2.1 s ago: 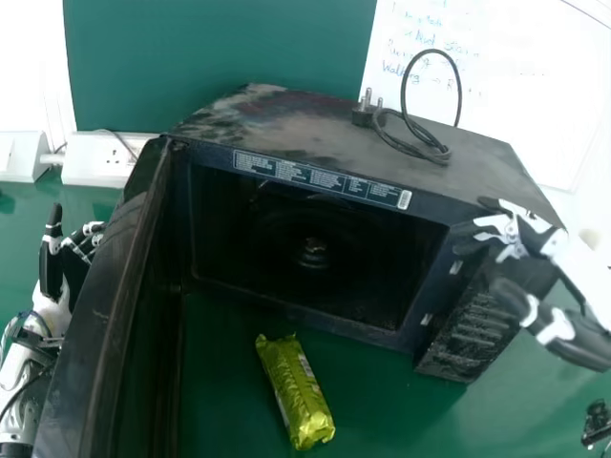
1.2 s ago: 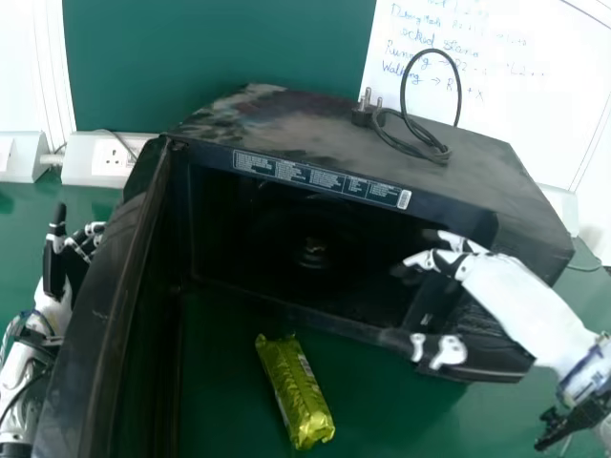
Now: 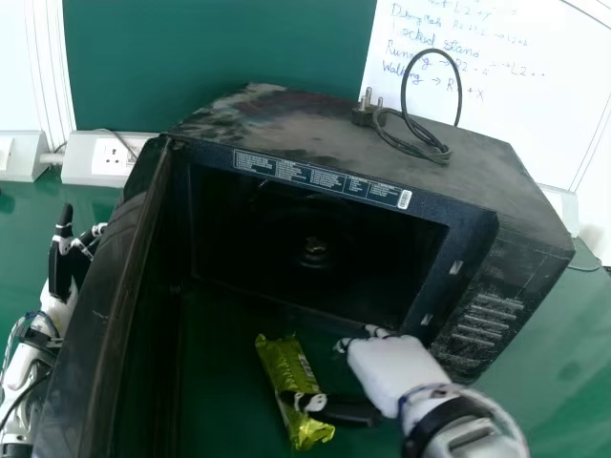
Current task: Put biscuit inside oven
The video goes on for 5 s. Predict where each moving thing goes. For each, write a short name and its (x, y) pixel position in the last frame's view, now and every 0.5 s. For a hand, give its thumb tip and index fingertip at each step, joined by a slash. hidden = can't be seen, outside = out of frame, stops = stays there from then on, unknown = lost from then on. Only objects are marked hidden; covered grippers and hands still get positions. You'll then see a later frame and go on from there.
green biscuit packet: (295, 391) (295, 391) (287, 393) (291, 392) (291, 391) (293, 393) (294, 390) (305, 363) (308, 327) (303, 293) (302, 267)
right robot hand: (281, 396)/(335, 357) (254, 413)/(308, 368) (257, 411)/(307, 376) (266, 399)/(317, 372) (270, 395)/(310, 373) (271, 397)/(303, 378) (273, 388)/(306, 373) (284, 352)/(319, 346) (289, 316)/(325, 308) (284, 282)/(319, 274) (284, 256)/(316, 251)

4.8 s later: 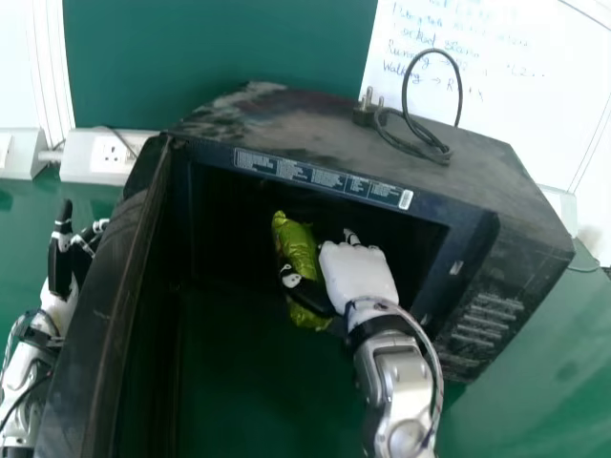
green biscuit packet: (302, 271) (303, 260) (304, 249) (304, 241) (301, 245) (298, 248) stops
black microwave oven door: (122, 329) (122, 329) (122, 329) (122, 329) (122, 329) (122, 329) (122, 329) (122, 329) (122, 329) (122, 329) (135, 331)
left robot hand: (67, 200)/(125, 224) (66, 202)/(124, 226) (65, 203)/(124, 227) (65, 204)/(123, 228) (64, 204)/(123, 228) (64, 204)/(122, 227) (65, 205)/(123, 228) (66, 206)/(123, 229) (66, 206)/(124, 229) (68, 205)/(128, 230) (76, 203)/(142, 227)
right robot hand: (283, 260)/(316, 254) (285, 251)/(317, 246) (288, 243)/(317, 238) (289, 240)/(318, 234) (284, 260)/(317, 242) (280, 280)/(316, 251) (292, 306)/(331, 258) (321, 315)/(355, 258) (384, 266)/(387, 239) outside outside

